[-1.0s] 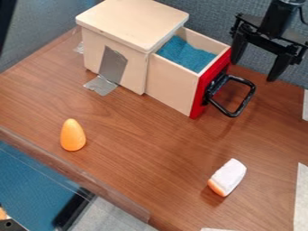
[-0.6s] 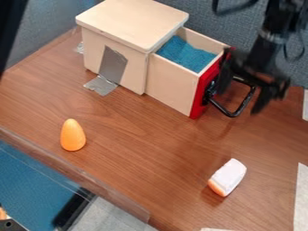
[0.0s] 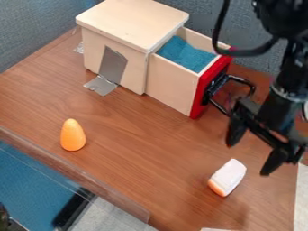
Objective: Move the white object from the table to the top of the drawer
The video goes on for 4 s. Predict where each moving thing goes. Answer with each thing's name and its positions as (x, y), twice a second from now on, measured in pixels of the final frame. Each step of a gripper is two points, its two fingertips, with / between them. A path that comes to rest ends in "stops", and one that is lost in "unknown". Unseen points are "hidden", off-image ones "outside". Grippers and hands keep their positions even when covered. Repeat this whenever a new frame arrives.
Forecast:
white and orange toy sushi: (228, 177) (230, 175) (242, 166) (241, 108) (215, 58) (184, 18) (156, 9) (151, 16) (150, 18)
black robot gripper: (229, 146)/(263, 175) (218, 163)/(246, 193) (230, 156)/(251, 179) (233, 99)/(252, 117) (206, 51)/(226, 63) (174, 13)/(193, 20) (145, 4)/(165, 10) (137, 7)/(162, 14) (135, 1)/(167, 11)

